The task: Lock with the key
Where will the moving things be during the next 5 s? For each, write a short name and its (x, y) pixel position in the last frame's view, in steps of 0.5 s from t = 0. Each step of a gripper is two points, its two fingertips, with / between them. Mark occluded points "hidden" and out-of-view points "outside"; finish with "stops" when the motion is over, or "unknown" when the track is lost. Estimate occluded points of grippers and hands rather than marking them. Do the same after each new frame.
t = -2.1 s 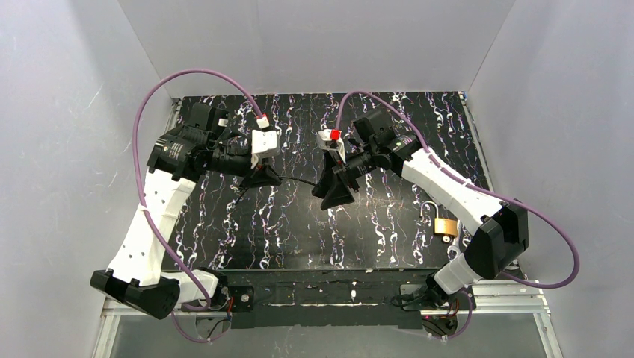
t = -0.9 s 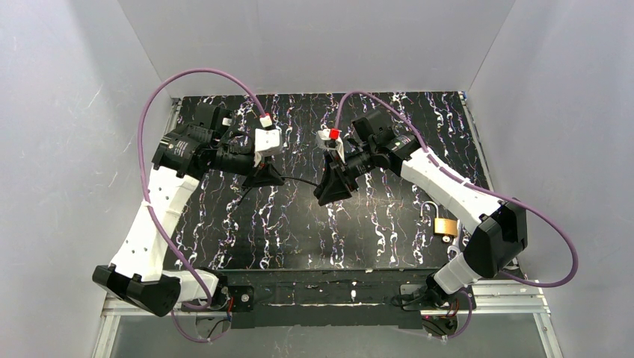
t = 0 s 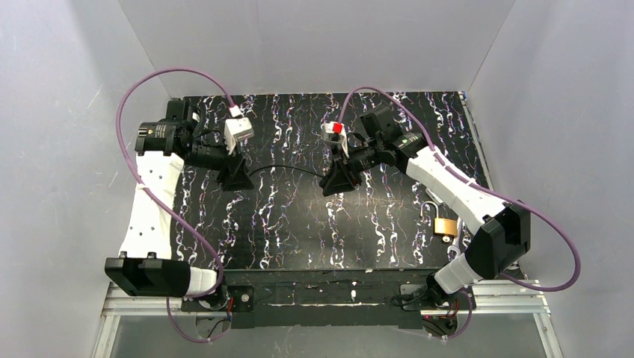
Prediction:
black cable lock: (291, 178) (291, 178) (292, 177) (295, 164) (293, 136) (290, 133) (290, 132) (290, 132) (291, 131) (295, 139) (296, 146)
left gripper: (253, 188)/(250, 182) (248, 189)/(246, 183) (251, 183)/(249, 178) (261, 176)/(260, 172) (272, 151)/(270, 147) (280, 134)/(278, 130) (282, 135)/(280, 131) (285, 136)/(283, 132) (287, 138)/(285, 134) (292, 147)/(290, 144) (292, 155)/(290, 151)
right gripper: (320, 184)/(324, 195) (320, 184)/(324, 195) (319, 184)/(324, 195) (314, 173)/(318, 184) (301, 152)/(303, 162) (291, 154)/(292, 164) (290, 154)/(291, 164) (289, 153)/(290, 163) (292, 151)/(292, 160) (294, 156)/(294, 166) (296, 161)/(296, 171)

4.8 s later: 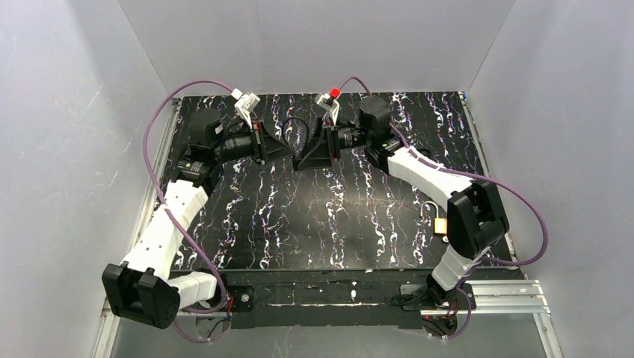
black cable lock: (297, 143) (295, 149) (297, 148) (297, 143) (309, 121) (322, 102) (320, 102) (321, 100) (322, 99) (323, 102) (318, 104)
left gripper: (294, 152)/(292, 149) (289, 158)/(288, 154) (290, 156)/(288, 152) (292, 149)/(290, 145) (291, 136)/(289, 133) (294, 130)/(293, 126) (302, 132)/(301, 128) (303, 131)/(302, 127) (304, 131)/(303, 127) (308, 139)/(307, 136) (307, 144)/(306, 141)
right gripper: (294, 160)/(295, 170) (298, 162)/(298, 173) (294, 165)/(295, 175) (293, 160)/(293, 170) (299, 140)/(299, 147) (304, 120)/(305, 125) (302, 119)/(303, 124) (303, 118)/(304, 123) (304, 117)/(305, 122) (306, 124)/(307, 129) (303, 125)/(304, 131)

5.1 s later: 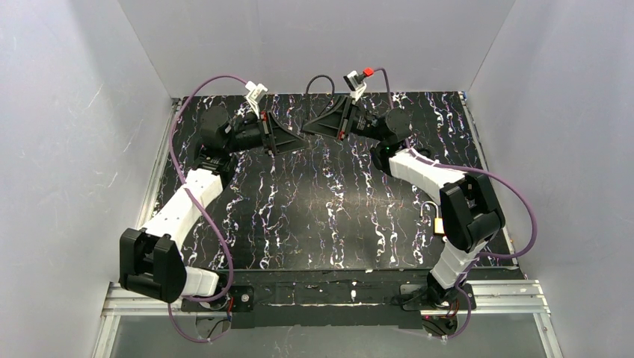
black cable lock: (317, 105) (316, 96) (314, 97) (316, 95) (313, 88) (304, 87) (311, 88) (326, 80) (341, 73) (312, 107) (303, 122)
small silver key: (304, 138) (302, 130) (303, 132) (302, 127) (298, 117) (294, 117) (304, 119) (317, 110) (330, 102) (306, 139) (296, 154)
left gripper: (306, 145)/(305, 141) (300, 133)/(299, 130) (305, 133)/(304, 130) (303, 130)/(302, 126) (300, 121)/(299, 118) (297, 122)/(295, 118) (301, 124)/(300, 121) (300, 133)/(299, 130) (299, 142)/(298, 139) (302, 125)/(301, 122) (309, 121)/(308, 117)
right gripper: (302, 126)/(303, 132) (301, 118)/(302, 124) (298, 119)/(299, 125) (301, 115)/(302, 121) (295, 106)/(296, 112) (292, 106)/(293, 111) (299, 105)/(300, 110) (312, 96)/(313, 102) (326, 88)/(327, 94) (302, 125)/(303, 132) (293, 141)/(293, 149)

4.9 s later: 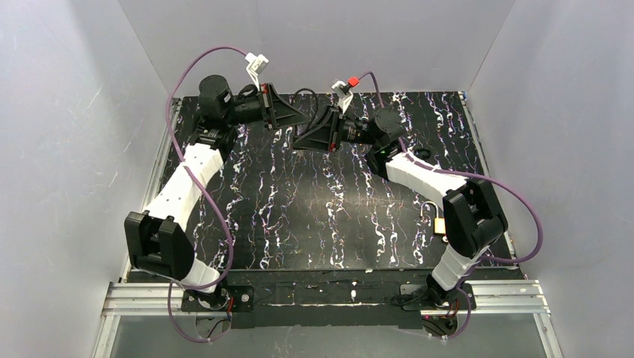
black cable lock: (302, 122) (305, 124) (308, 120) (328, 98) stops
small silver key: (296, 153) (296, 156) (297, 151) (311, 125) stops
left gripper: (308, 121)/(307, 117) (311, 123)/(310, 119) (310, 116)/(309, 112) (292, 128)/(291, 124) (298, 132)/(297, 128) (306, 134)/(305, 130) (308, 134)/(307, 130) (306, 133)/(305, 130) (307, 133)/(306, 130) (310, 133)/(309, 130) (306, 129)/(305, 126)
right gripper: (293, 140)/(293, 148) (293, 143)/(293, 151) (295, 138)/(295, 145) (309, 113)/(310, 119) (309, 114)/(309, 119) (307, 117)/(308, 122) (306, 119)/(307, 124) (306, 119)/(307, 124) (306, 118)/(307, 123) stops

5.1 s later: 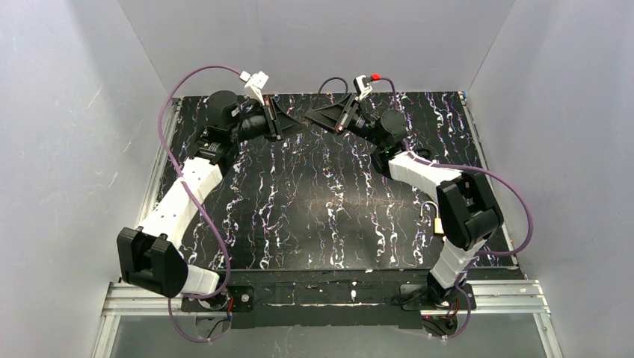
black cable lock: (325, 101) (323, 104) (328, 97) (328, 97) (322, 101) (322, 98) (322, 90) (326, 87) (334, 86) (342, 80) (301, 109)
small silver key: (306, 124) (305, 127) (310, 122) (309, 122) (304, 127) (303, 122) (305, 115) (310, 114) (318, 109) (332, 97) hidden
left gripper: (305, 128)/(304, 125) (306, 134)/(304, 130) (304, 133)/(303, 129) (304, 131)/(303, 128) (305, 130)/(305, 126) (303, 124)/(302, 121) (305, 118)/(304, 115) (312, 119)/(311, 116) (317, 123)/(316, 120) (307, 139)/(306, 135) (235, 130)/(233, 126)
right gripper: (305, 113)/(306, 119) (303, 116)/(304, 122) (310, 110)/(311, 116) (309, 111)/(310, 116) (302, 116)/(303, 121) (302, 112)/(303, 117) (305, 103)/(306, 109) (309, 102)/(310, 107) (317, 98)/(317, 104) (325, 91)/(324, 97) (289, 124)/(289, 131)

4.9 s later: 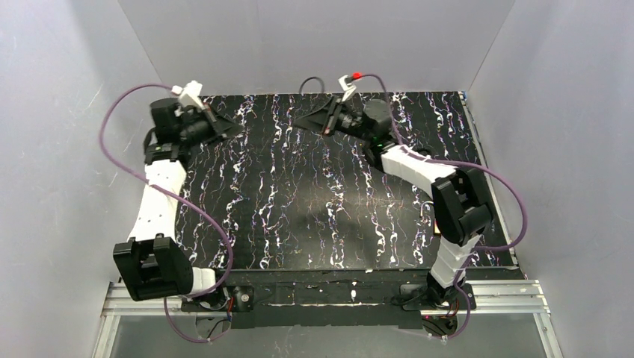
black cable lock: (307, 103) (258, 154) (248, 170) (251, 169) (259, 157) (261, 161) (262, 165) (253, 172) (228, 185) (227, 182) (229, 177)
left gripper: (239, 129)/(237, 125) (207, 141)/(205, 137) (208, 148)/(206, 144) (215, 158)/(215, 154) (228, 171)/(232, 167) (244, 168)/(246, 164) (254, 168)/(255, 164) (246, 176)/(247, 172) (225, 178)/(229, 175) (225, 181)/(229, 178) (226, 168)/(231, 165)
right gripper: (295, 119)/(295, 126) (248, 162)/(248, 170) (238, 178)/(238, 186) (244, 180)/(245, 187) (255, 169)/(256, 177) (256, 172)/(256, 180) (257, 175)/(257, 183) (262, 175)/(264, 183) (286, 157)/(289, 168) (301, 151)/(304, 161) (318, 143)/(321, 153)

